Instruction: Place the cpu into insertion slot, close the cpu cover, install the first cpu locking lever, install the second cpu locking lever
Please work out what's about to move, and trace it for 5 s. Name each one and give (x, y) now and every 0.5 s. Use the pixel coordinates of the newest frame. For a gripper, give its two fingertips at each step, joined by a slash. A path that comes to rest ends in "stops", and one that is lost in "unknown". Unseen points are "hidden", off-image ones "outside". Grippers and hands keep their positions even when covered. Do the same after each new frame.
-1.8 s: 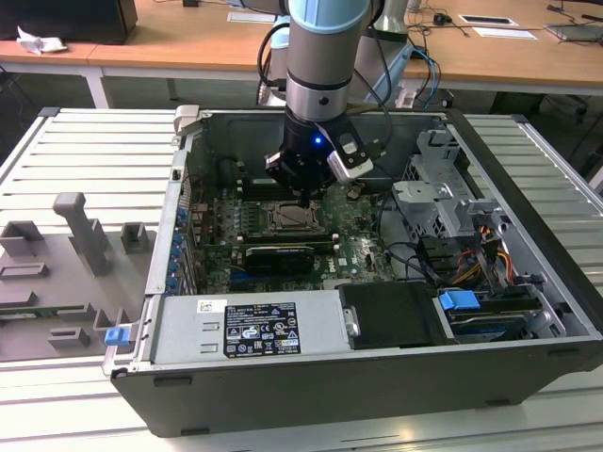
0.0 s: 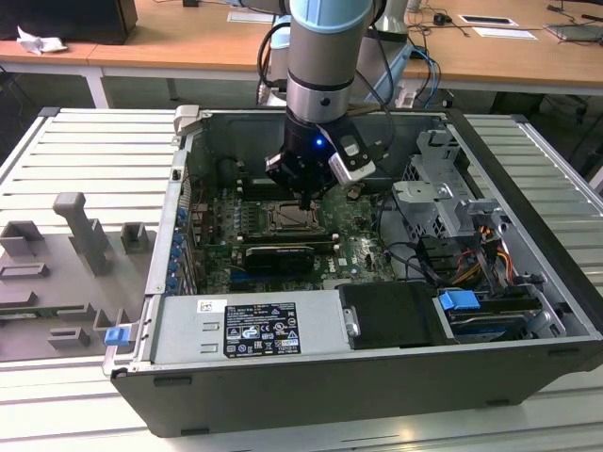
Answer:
gripper: (305, 211)/(304, 211) (304, 224)/(304, 224) (291, 225)/(290, 225) stops

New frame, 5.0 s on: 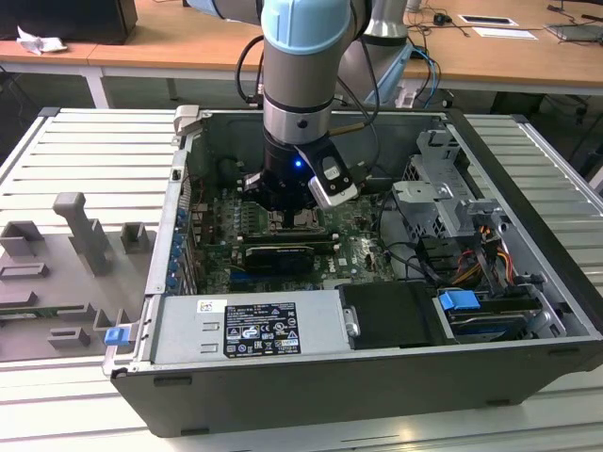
gripper: (289, 229)/(288, 229) (289, 229)/(288, 229) (289, 229)/(288, 229) (289, 229)/(288, 229) (289, 229)/(288, 229) (289, 229)/(288, 230) (289, 230)/(288, 230) (289, 230)/(288, 230) (289, 230)/(288, 230) (277, 230)/(277, 230) (273, 235)/(273, 235)

